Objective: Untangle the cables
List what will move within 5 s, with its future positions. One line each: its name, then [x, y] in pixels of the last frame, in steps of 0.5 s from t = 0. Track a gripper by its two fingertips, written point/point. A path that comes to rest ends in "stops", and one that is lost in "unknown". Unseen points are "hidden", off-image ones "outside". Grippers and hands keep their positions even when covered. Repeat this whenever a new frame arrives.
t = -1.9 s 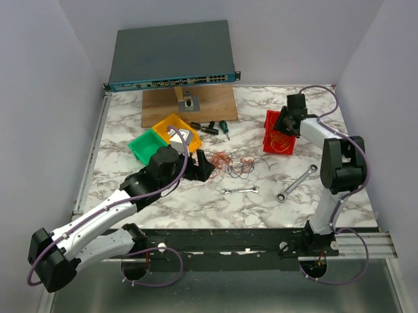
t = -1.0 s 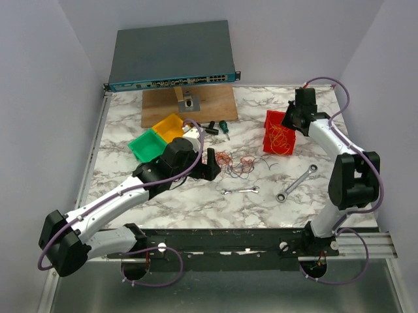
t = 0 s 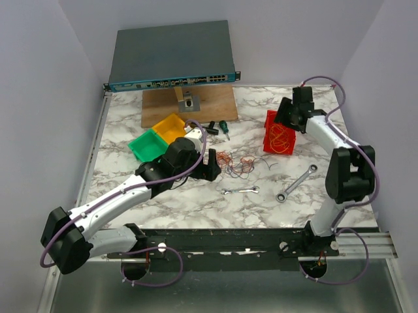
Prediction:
orange cable: [219, 162] [219, 162] [217, 163] [206, 164] [206, 164] [203, 164] [197, 164] [195, 163] [200, 152] [205, 141] [181, 136]
orange cable: [240, 164] [240, 164] [238, 164] [236, 164] [234, 164] [227, 163] [221, 165] [221, 165] [215, 168] [210, 170] [239, 170]
orange cable: [219, 166] [215, 168] [212, 170] [212, 170] [210, 170] [206, 171] [206, 174] [206, 175] [206, 175] [205, 175] [209, 176]
dark cable: [251, 166] [250, 166] [242, 168] [240, 168] [241, 167] [245, 163] [238, 163] [238, 166] [237, 170] [235, 174] [231, 171]
dark cable: [234, 168] [234, 168] [234, 168] [234, 168] [232, 168] [223, 170] [213, 170] [213, 170] [206, 168] [200, 167] [198, 164]
robot's left gripper: [202, 165]/[221, 170] [204, 162]/[223, 167] [203, 159]/[220, 162] [213, 153]/[223, 154] [212, 160]/[212, 160] [199, 159]/[199, 159] [183, 162]/[183, 162] [180, 161]/[180, 161] [194, 158]/[194, 158] [198, 133]/[198, 133] [172, 123]/[172, 123]
robot's right gripper: [275, 121]/[288, 126] [256, 142]/[269, 144] [239, 165]/[250, 164] [227, 158]/[235, 157] [227, 153]/[227, 153] [247, 136]/[247, 136] [293, 102]/[293, 102] [266, 121]/[276, 121] [223, 162]/[233, 157] [202, 159]/[206, 155] [254, 154]/[255, 154]

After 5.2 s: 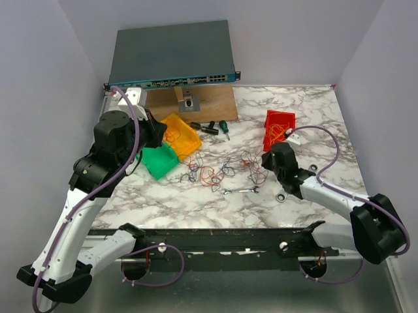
orange cable: [171, 135] [179, 138] [184, 135] [182, 138] hidden hidden hidden hidden hidden hidden hidden
orange cable: [252, 170] [251, 172] [249, 173] [248, 172] [246, 163] [246, 140] [243, 144] [229, 147] [230, 145] [226, 147] [222, 148]
dark cable: [229, 170] [229, 170] [229, 170] [229, 170] [229, 169] [229, 168] [228, 169] [223, 167] [218, 171] [217, 171] [221, 169]
robot's left gripper: [166, 125]/[167, 125] [173, 128]/[173, 128] [175, 115]/[175, 115] [163, 125]/[182, 118] [202, 150]/[219, 154] [220, 137]/[233, 147] [241, 143]/[241, 143] [227, 135]/[227, 135] [225, 136]/[225, 136] [225, 138]/[225, 138] [215, 136]/[215, 136]
robot's right gripper: [264, 155]/[264, 156] [247, 157]/[248, 157] [245, 157]/[245, 157] [246, 158]/[246, 158] [240, 139]/[240, 139] [235, 121]/[235, 121] [227, 126]/[237, 124] [239, 156]/[251, 154] [227, 166]/[233, 160] [224, 160]/[229, 155] [233, 149]/[233, 149]

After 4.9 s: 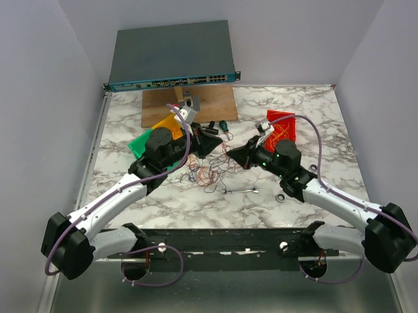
orange cable: [225, 147] [199, 155] [167, 151] [161, 133] [173, 122] [175, 133] [172, 125] [177, 138] [178, 140] [177, 139] [176, 137]
orange cable: [207, 175] [228, 165] [243, 170] [245, 172] [245, 173] [245, 173] [245, 173] [245, 173] [245, 173] [241, 170] [237, 167]
dark cable: [217, 170] [241, 160] [257, 159] [254, 158] [242, 159] [239, 159] [238, 158] [237, 158] stops
dark cable: [197, 165] [201, 164] [215, 164] [225, 163] [227, 162] [227, 162] [227, 162] [227, 162] [227, 162] [240, 161] [254, 160]
purple cable: [192, 173] [194, 172] [208, 172] [218, 172] stops
robot's left gripper: [221, 138]/[221, 138] [166, 141]/[166, 141] [158, 141]/[158, 141] [164, 120]/[164, 120] [173, 107]/[173, 107] [179, 114]/[179, 114] [170, 103]/[170, 103] [175, 118]/[175, 118] [171, 130]/[182, 123] [181, 136]/[201, 133] [219, 139]/[236, 149]
robot's right gripper: [228, 151]/[228, 151] [283, 140]/[283, 140] [300, 118]/[300, 118] [272, 122]/[273, 122] [251, 144]/[252, 144] [248, 144]/[248, 144] [246, 142]/[246, 142] [244, 142]/[244, 142] [244, 142]/[245, 142] [234, 138]/[235, 138] [224, 128]/[225, 128]

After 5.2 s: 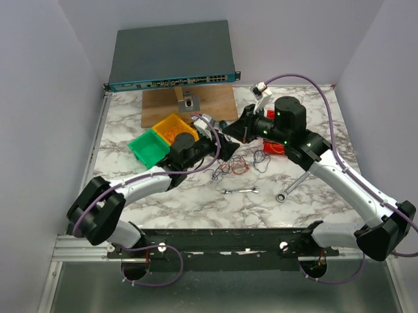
orange cable: [235, 166] [232, 166] [224, 166] [223, 166] [231, 165] [240, 164] stops
dark cable: [234, 158] [224, 139] [215, 130] [204, 128] [163, 120] [131, 118] [133, 116] [143, 123] [155, 124] [167, 115] [176, 135]
dark cable: [259, 160] [256, 160] [238, 157] [229, 158] [234, 158] [242, 158] stops
robot's left gripper: [225, 136]/[239, 143] [229, 132]/[229, 132] [226, 131]/[226, 131] [219, 129]/[219, 129] [168, 116]/[168, 116] [136, 128]/[137, 127] [142, 128]/[142, 128] [143, 134]/[143, 134] [168, 120]/[168, 119] [174, 102]/[174, 102] [178, 124]/[178, 124]
robot's right gripper: [223, 130]/[223, 130] [239, 142]/[254, 139] [230, 164]/[244, 158] [228, 161]/[230, 160] [246, 158]/[246, 158] [262, 160]/[262, 160] [252, 160]/[252, 160] stops

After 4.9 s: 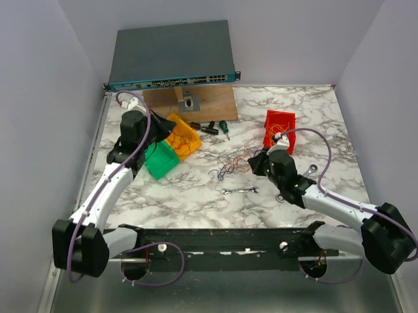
orange cable: [238, 164] [238, 164] [242, 172] stops
dark cable: [176, 135] [182, 136] [176, 129] [175, 128] [166, 117] [144, 90] [134, 101] [130, 113] [137, 129] [146, 144] [152, 151]
robot's left gripper: [175, 122]/[175, 122] [182, 112]/[183, 112] [175, 109]/[175, 109] [173, 107]/[173, 107] [172, 104]/[172, 104] [154, 77]/[154, 77] [142, 89]/[142, 89] [140, 122]/[141, 122] [140, 125]/[140, 125] [141, 134]/[142, 134] [155, 150]/[155, 150]
robot's right gripper: [250, 159]/[250, 159] [250, 157]/[250, 157] [216, 163]/[228, 156] [190, 162]/[198, 151] [181, 147]/[182, 146] [184, 150]/[184, 150] [182, 146]/[183, 146] [173, 143]/[180, 137] [175, 141]/[182, 136] [183, 131]/[191, 125] [211, 142]/[219, 136]

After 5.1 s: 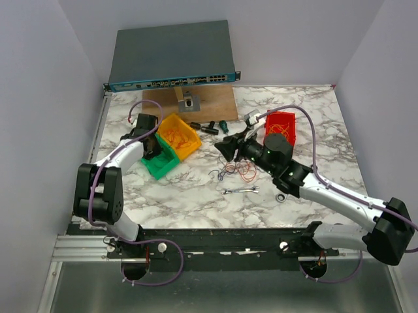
dark cable: [244, 162] [244, 162] [244, 162] [244, 162] [244, 162] [242, 158] [224, 153] [183, 155] [155, 156] [151, 155] [149, 154]
robot's left gripper: [156, 154]/[157, 153] [150, 163]/[162, 155] [145, 152]/[161, 143] [182, 151]/[201, 152] [186, 153]/[205, 160] [179, 152]/[199, 157] [170, 152]/[191, 154] [129, 154]/[150, 145] [114, 166]/[138, 157] [155, 162]/[178, 161] [196, 162]/[217, 167]
robot's right gripper: [215, 143]/[223, 138] [227, 156]/[235, 152] [225, 157]/[240, 152] [254, 151]/[274, 159] [255, 152]/[272, 164] [263, 154]/[263, 155] [234, 138]/[234, 138] [175, 149]/[176, 149] [141, 150]/[155, 143] [188, 142]/[205, 137] [236, 167]/[255, 165]

